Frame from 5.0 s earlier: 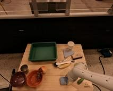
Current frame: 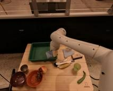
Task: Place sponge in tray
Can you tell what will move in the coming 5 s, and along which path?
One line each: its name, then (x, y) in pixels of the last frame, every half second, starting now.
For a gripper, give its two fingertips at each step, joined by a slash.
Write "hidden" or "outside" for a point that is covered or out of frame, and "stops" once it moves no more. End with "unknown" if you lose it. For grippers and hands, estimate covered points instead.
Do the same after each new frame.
blue sponge: (50, 55) (50, 54) (49, 54) (49, 53) (49, 53) (48, 52) (48, 52) (48, 52) (47, 51) (47, 51) (47, 50)
robot's right gripper: (52, 53)/(52, 52) (50, 52)/(50, 51) (49, 51)/(49, 50) (48, 50)/(48, 50) stops

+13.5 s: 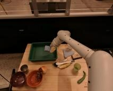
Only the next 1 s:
robot's right gripper: (50, 50)/(50, 48) (50, 50)/(50, 48) (50, 52)/(50, 45)

